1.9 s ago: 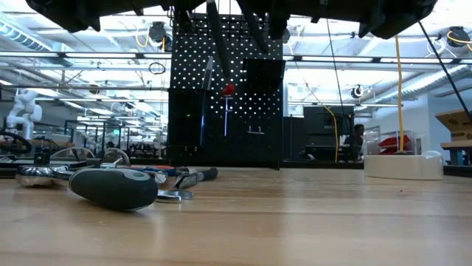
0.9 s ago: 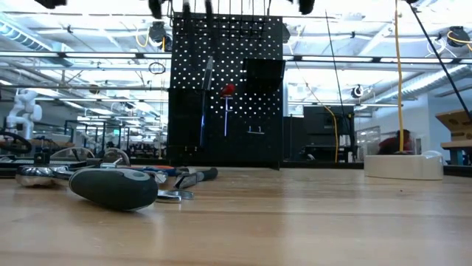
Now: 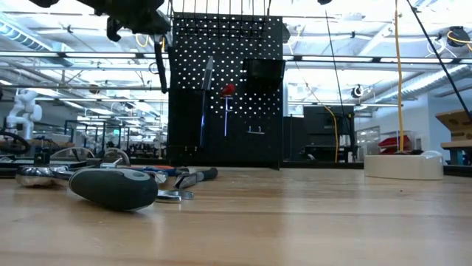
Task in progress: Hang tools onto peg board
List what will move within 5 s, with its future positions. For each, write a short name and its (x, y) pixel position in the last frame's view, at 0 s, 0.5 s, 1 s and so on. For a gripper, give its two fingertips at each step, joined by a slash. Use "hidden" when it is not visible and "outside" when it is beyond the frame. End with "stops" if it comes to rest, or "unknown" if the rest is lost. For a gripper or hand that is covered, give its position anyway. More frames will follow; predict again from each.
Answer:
black-handled pliers: (164, 50) (161, 50) (168, 61) (176, 71) (182, 91) (188, 104) (194, 107) (198, 112) hidden hidden hidden
robot's left gripper: (170, 28)/(170, 28) (158, 33)/(158, 33) (163, 31)/(163, 31) (174, 48)/(174, 48) (185, 60)/(185, 60) (196, 67)/(196, 67) (205, 69)/(205, 69) (206, 81)/(206, 81) (211, 81)/(211, 81) (205, 77)/(214, 78) (196, 64)/(205, 65)

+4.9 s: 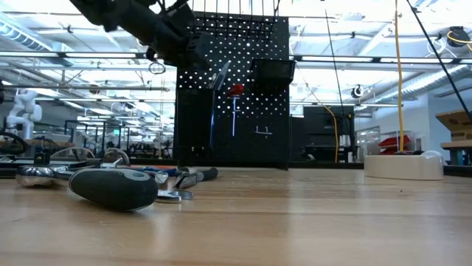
ratchet with black and grey handle: (91, 186) (91, 186) (91, 186) (91, 186) (91, 186) (91, 186) (91, 186) (91, 186) (91, 186) (113, 181) (113, 186)
robot's left gripper: (199, 67)/(208, 67) (178, 59)/(181, 53) (114, 77)/(101, 63) (119, 69)/(106, 56) (148, 111)/(138, 113) (138, 110)/(118, 103) (62, 104)/(16, 93) (55, 187)/(8, 193) (67, 185)/(47, 188) (55, 182)/(55, 182) (103, 95)/(102, 95)
robot's right gripper: outside outside (240, 8)/(241, 22) (236, 16)/(236, 31) (234, 16)/(235, 31) (237, 32)/(238, 44) (237, 31)/(238, 44) (236, 31)/(238, 44) (236, 30)/(238, 43) (236, 28)/(237, 42) (241, 39)/(242, 58)

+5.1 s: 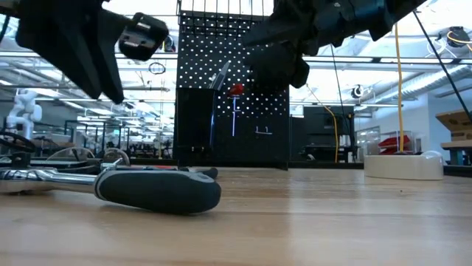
ratchet with black and grey handle: (112, 188) (112, 188) (112, 188) (103, 187) (88, 186) (73, 185) (68, 185) stops
robot's left gripper: (100, 95)/(100, 95) (71, 129)/(71, 129) (80, 165)/(41, 165) (78, 201)/(45, 207) (72, 184)/(72, 184) (137, 99)/(136, 99) (101, 103)/(101, 103) (115, 28)/(115, 28) (131, 13)/(131, 13) (132, 25)/(132, 25) (130, 24)/(130, 24)
robot's right gripper: (242, 42)/(243, 60) (242, 36)/(243, 56) (243, 38)/(243, 57) (243, 39)/(243, 58) (245, 36)/(244, 57) (246, 53)/(243, 73) (192, 75)/(195, 98) (149, 82)/(165, 105) (148, 63)/(167, 86) (123, 60)/(145, 87) (121, 53)/(151, 72)

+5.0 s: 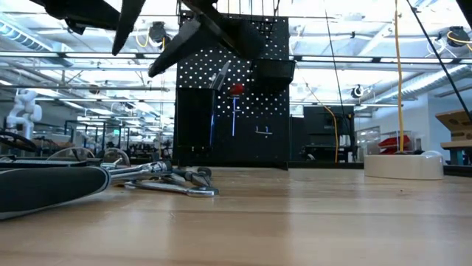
ratchet with black and grey handle: (65, 186) (65, 186) (124, 185) (192, 180) (217, 136) (225, 1) hidden hidden hidden (288, 37) (282, 35)
silver combination wrench: (172, 188) (172, 188) (181, 186) (191, 184) (196, 182) stops
grey-handled cutting pliers: (193, 177) (193, 177) (199, 176) (205, 176) hidden (206, 175) stops
robot's left gripper: (130, 24)/(130, 24) (129, 28)/(129, 28) (129, 28)/(129, 28) (129, 29)/(129, 29) (129, 29)/(129, 29) (130, 5)/(130, 5) outside outside (231, 16)/outside (235, 27)/(235, 10) (236, 18)/outside
robot's right gripper: (121, 53)/(151, 72) (118, 129)/(155, 143) (118, 181)/(153, 189) (189, 200)/(195, 200) (188, 132)/(194, 132) outside outside outside (310, 18)/(309, 22) (277, 25)/(276, 28) (274, 18)/(272, 21)

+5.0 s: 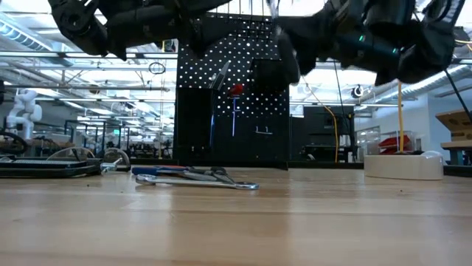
ratchet with black and grey handle: (282, 35) (249, 31) (235, 38) (235, 41) (233, 46) (206, 46) (179, 46) (172, 52) (179, 69) (186, 86) (189, 97)
robot's left gripper: (236, 18)/outside (242, 19)/outside (242, 22)/(237, 1) (241, 18)/(239, 11) (240, 21)/(240, 21) (225, 26)/(225, 26) (181, 28)/(181, 28) (169, 37)/(169, 37) (180, 48)/(180, 48) (194, 64)/(194, 64) (194, 81)/(194, 81)
robot's right gripper: (274, 18)/(272, 21) (244, 9)/(243, 12) (229, 21)/(228, 23) (229, 24)/(228, 26) (226, 31)/(225, 39) (232, 31)/(231, 48) (245, 24)/(246, 38) (246, 33)/(246, 48) (247, 43)/(247, 58) stops

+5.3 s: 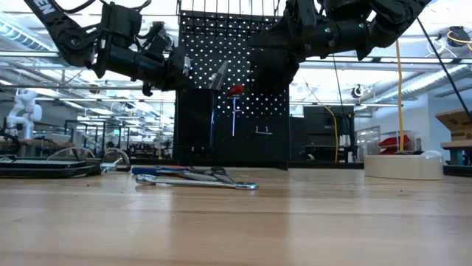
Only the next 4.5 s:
ratchet with black and grey handle: (189, 102) (191, 108) (192, 112) stops
robot's left gripper: (193, 84)/(193, 84) (191, 85)/(194, 83) (185, 86)/(192, 83) (181, 73)/(186, 68) (170, 53)/(162, 42) (153, 62)/(135, 46) (158, 103)/(135, 90) (164, 153)/(144, 143) (186, 175)/(172, 170) (187, 182)/(176, 182)
robot's right gripper: (247, 42)/(247, 57) (247, 42)/(247, 57) (247, 43)/(247, 57) (247, 44)/(247, 59) (253, 23)/(245, 45) (252, 37)/(241, 63) (242, 53)/(237, 77) (243, 56)/(238, 80) (244, 59)/(239, 84) (245, 64)/(241, 89)

